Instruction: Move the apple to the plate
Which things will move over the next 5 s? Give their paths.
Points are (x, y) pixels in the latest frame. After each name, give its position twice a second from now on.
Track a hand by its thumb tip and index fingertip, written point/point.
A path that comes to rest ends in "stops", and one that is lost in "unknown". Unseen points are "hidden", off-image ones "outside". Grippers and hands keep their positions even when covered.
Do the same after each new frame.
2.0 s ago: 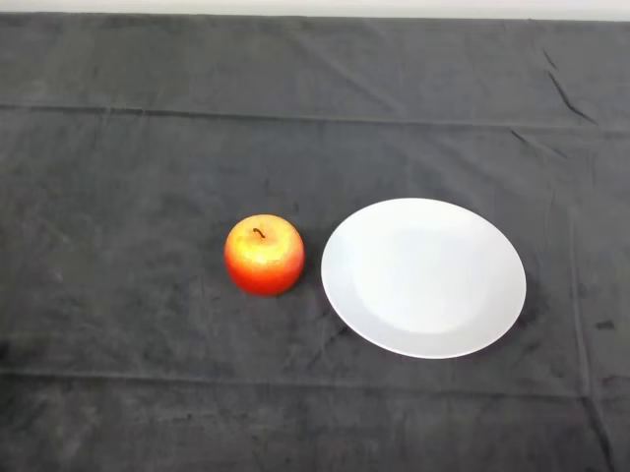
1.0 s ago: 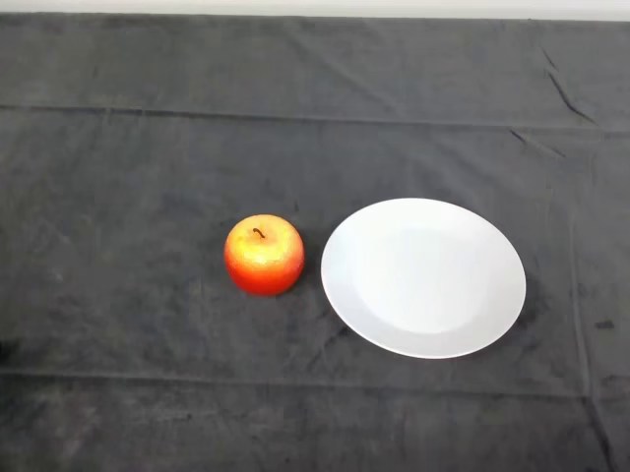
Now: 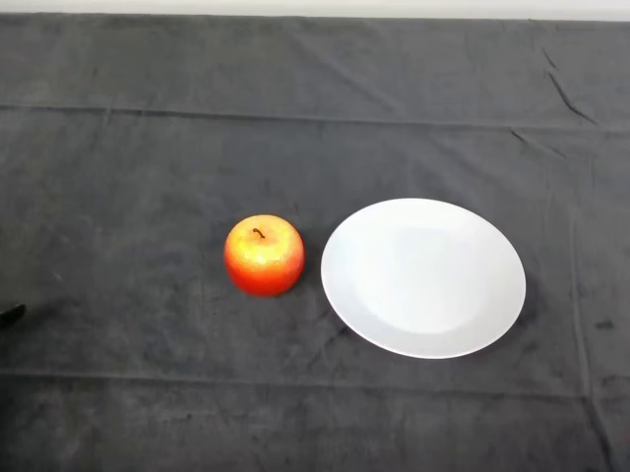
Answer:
red and yellow apple: (264, 255) (264, 255) (264, 255) (264, 255) (264, 255) (264, 255) (264, 255) (264, 255) (264, 255) (271, 260) (285, 228)
black robot hand: (23, 309)/(0, 172) (66, 275)/(0, 133) (159, 266)/(7, 102) (230, 250)/(110, 51) (280, 292)/(198, 89) (294, 325)/(230, 130) (279, 337)/(222, 155) (293, 324)/(231, 151) (314, 329)/(255, 160) (316, 301)/(308, 210) (326, 271)/(325, 179)

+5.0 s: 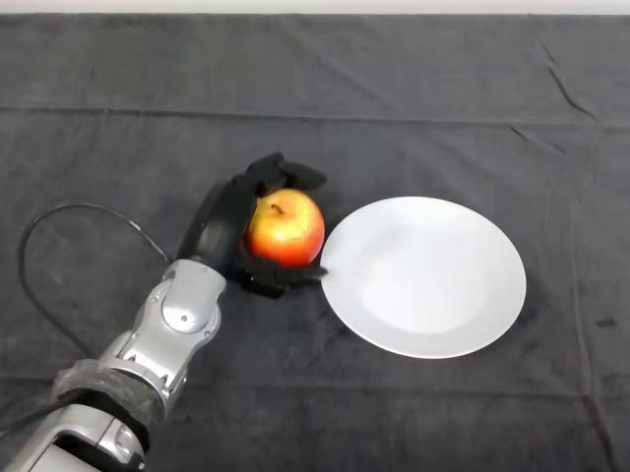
red and yellow apple: (285, 228) (299, 219) (355, 234) (389, 270) (397, 278) (392, 271) stops
black robot hand: (326, 271)/(325, 179) (340, 264)/(339, 167) (392, 282)/(402, 184) (420, 323)/(441, 226) (426, 338)/(422, 168) (393, 313)/(384, 113) (335, 233)/(290, 2) (217, 230)/(113, 0) (125, 228)/(0, 29) outside outside

